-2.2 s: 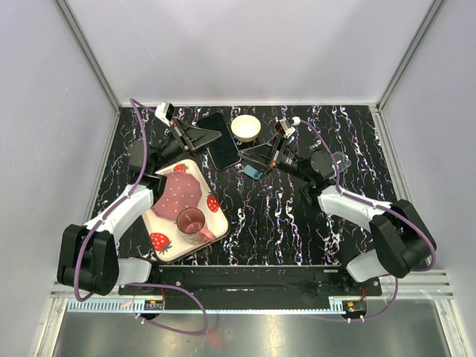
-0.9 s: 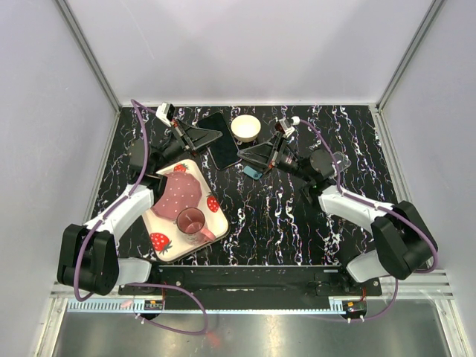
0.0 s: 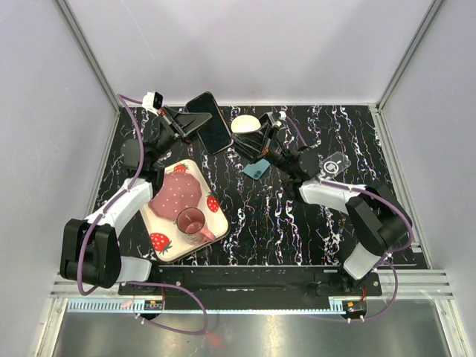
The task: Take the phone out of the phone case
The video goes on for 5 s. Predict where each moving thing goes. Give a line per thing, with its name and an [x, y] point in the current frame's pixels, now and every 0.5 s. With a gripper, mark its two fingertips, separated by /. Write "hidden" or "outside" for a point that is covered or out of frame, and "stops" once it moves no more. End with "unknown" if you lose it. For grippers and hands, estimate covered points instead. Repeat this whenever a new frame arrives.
light blue phone: [209, 123] [207, 121] [205, 123] [204, 125] [203, 124] [201, 122] [201, 122] [202, 130] [218, 143] [250, 146] [273, 165]
black phone case: [209, 123] [207, 121] [205, 123] [204, 125] [203, 124] [201, 122] [201, 122] [202, 130] [218, 143] [251, 146] [274, 165]
robot's left gripper: [213, 114]/[212, 114] [209, 111]/[208, 110] [204, 111]/[202, 110] [205, 115]/[203, 114] [206, 116]/[205, 115] [200, 110]/[199, 109] [203, 114]/[202, 112] [204, 121]/[203, 119] [218, 134]/[217, 132] [251, 163]/[245, 147] [249, 155]/[251, 142]
robot's right gripper: [228, 139]/[228, 139] [225, 136]/[225, 136] [221, 135]/[221, 135] [221, 139]/[221, 139] [225, 140]/[225, 140] [221, 134]/[221, 135] [221, 143]/[221, 146] [213, 146]/[214, 149] [227, 155]/[227, 155] [257, 163]/[257, 163] [288, 174]/[289, 175]

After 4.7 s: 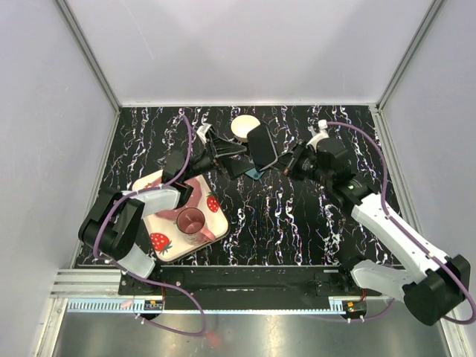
light blue phone: [262, 147] [280, 175] [275, 190] [271, 193] [270, 194] [271, 194] [271, 195] [271, 195] [271, 195] [268, 195] [262, 196]
black phone case: [263, 147] [280, 175] [276, 190] [271, 193] [271, 194] [271, 194] [272, 195] [272, 195] [272, 195] [269, 195] [263, 196]
robot's left gripper: [253, 163]/[246, 147] [246, 147]/[254, 137] [244, 171]/[257, 162] [254, 200]/[270, 194] [253, 197]/[269, 192] [260, 201]/[275, 198] [262, 203]/[274, 201] [261, 202]/[272, 199] [261, 199]/[269, 197] [263, 198]/[270, 196] [248, 200]/[265, 194]
robot's right gripper: [270, 163]/[271, 163] [286, 187]/[287, 187] [283, 208]/[284, 208] [275, 206]/[276, 206] [275, 209]/[275, 209] [275, 210]/[276, 210] [276, 210]/[277, 210] [275, 209]/[276, 209] [272, 209]/[273, 209] [273, 210]/[274, 210] [269, 207]/[270, 207]

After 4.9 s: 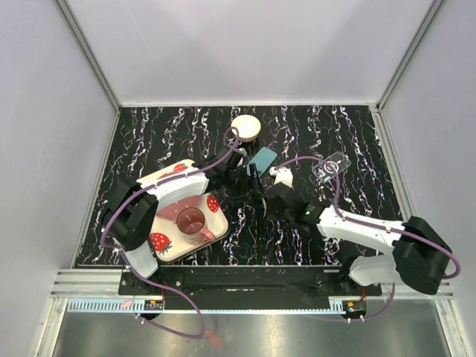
light blue phone: [262, 196] [263, 196] [265, 196] [263, 196] [258, 195] [253, 191] [253, 189] stops
black phone case: [263, 196] [264, 196] [265, 196] [263, 196] [259, 195] [254, 191] [254, 189] stops
robot's left gripper: [249, 200]/[264, 195] [248, 201]/[266, 194] [255, 201]/[268, 196] [257, 199]/[265, 197] [257, 198]/[261, 197] [255, 196]/[259, 195] [252, 191]/[257, 190] [254, 190]/[255, 189] [252, 191]/[255, 191] [251, 193]/[254, 193] [239, 202]/[246, 200]
robot's right gripper: [268, 208]/[269, 208] [271, 208]/[272, 207] [273, 209]/[274, 208] [270, 208]/[272, 208] [265, 207]/[268, 206] [261, 201]/[264, 199] [258, 195]/[261, 195] stops

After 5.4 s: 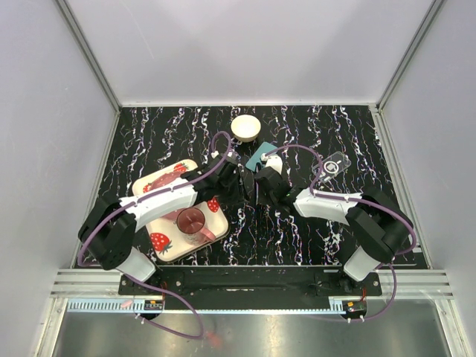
light blue phone: [253, 184] [254, 185] [256, 189] [257, 189] [257, 189] [258, 188] [259, 188] [260, 188] [261, 189] [261, 191] [261, 193]
black phone case: [255, 184] [257, 185] [257, 189] [257, 189] [257, 189] [259, 188] [261, 188] [262, 188] [263, 189] [263, 191] [263, 193]
robot's left gripper: [241, 202]/[249, 200] [249, 199]/[255, 198] [248, 189]/[254, 187] [252, 185]/[257, 183] [255, 191]/[260, 190] [249, 190]/[260, 188] [252, 190]/[260, 188] [254, 192]/[260, 190] [257, 193]/[261, 192] stops
robot's right gripper: [260, 193]/[263, 193] [261, 194]/[263, 194] [260, 198]/[262, 198] [259, 198]/[262, 198] [260, 198]/[262, 198] [260, 197]/[263, 197] [261, 197]/[264, 197] [262, 198]/[265, 198] [263, 198]/[266, 198] [268, 201]/[270, 200] [266, 202]/[271, 201]

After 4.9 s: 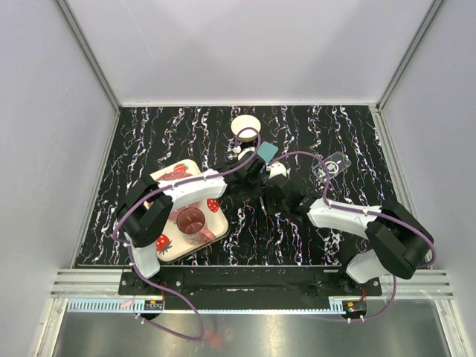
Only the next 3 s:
light blue phone: [262, 193] [261, 194] [254, 197] [250, 204] [250, 210] [251, 216] [251, 216]
black phone case: [264, 193] [263, 193] [265, 194] [272, 195] [282, 195] [289, 195] [289, 195]
robot's left gripper: [259, 195]/[262, 194] [259, 195]/[262, 194] [258, 198]/[261, 198] [241, 202]/[242, 202] [247, 210]/[248, 210] [238, 215]/[257, 211] [220, 176]/[241, 176]
robot's right gripper: [268, 201]/[270, 201] [266, 205]/[268, 205] [266, 207]/[268, 206] [278, 207]/[281, 207] [279, 199]/[297, 204] [289, 173]/[312, 182] [301, 167]/[327, 176]

